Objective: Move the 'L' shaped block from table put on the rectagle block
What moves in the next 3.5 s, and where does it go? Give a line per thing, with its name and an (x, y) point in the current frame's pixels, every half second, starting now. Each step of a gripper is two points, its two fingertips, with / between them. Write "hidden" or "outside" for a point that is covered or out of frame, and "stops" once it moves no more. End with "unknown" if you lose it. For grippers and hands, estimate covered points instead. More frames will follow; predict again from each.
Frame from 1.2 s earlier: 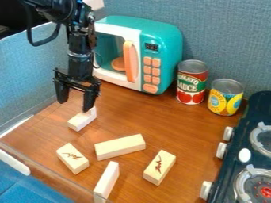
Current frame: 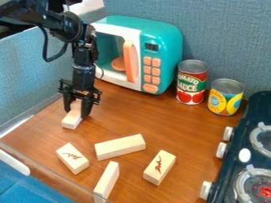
L-shaped wooden block: (75, 115) (89, 128) (103, 141) (114, 150) (112, 144) (109, 139) (109, 141) (109, 143)
black robot gripper: (68, 112)/(83, 118) (85, 122)/(98, 132) (101, 132)/(112, 145) (114, 139)/(123, 155) (112, 135)/(122, 151) (109, 132)/(120, 146) (103, 128)/(118, 141) (98, 124)/(117, 137)

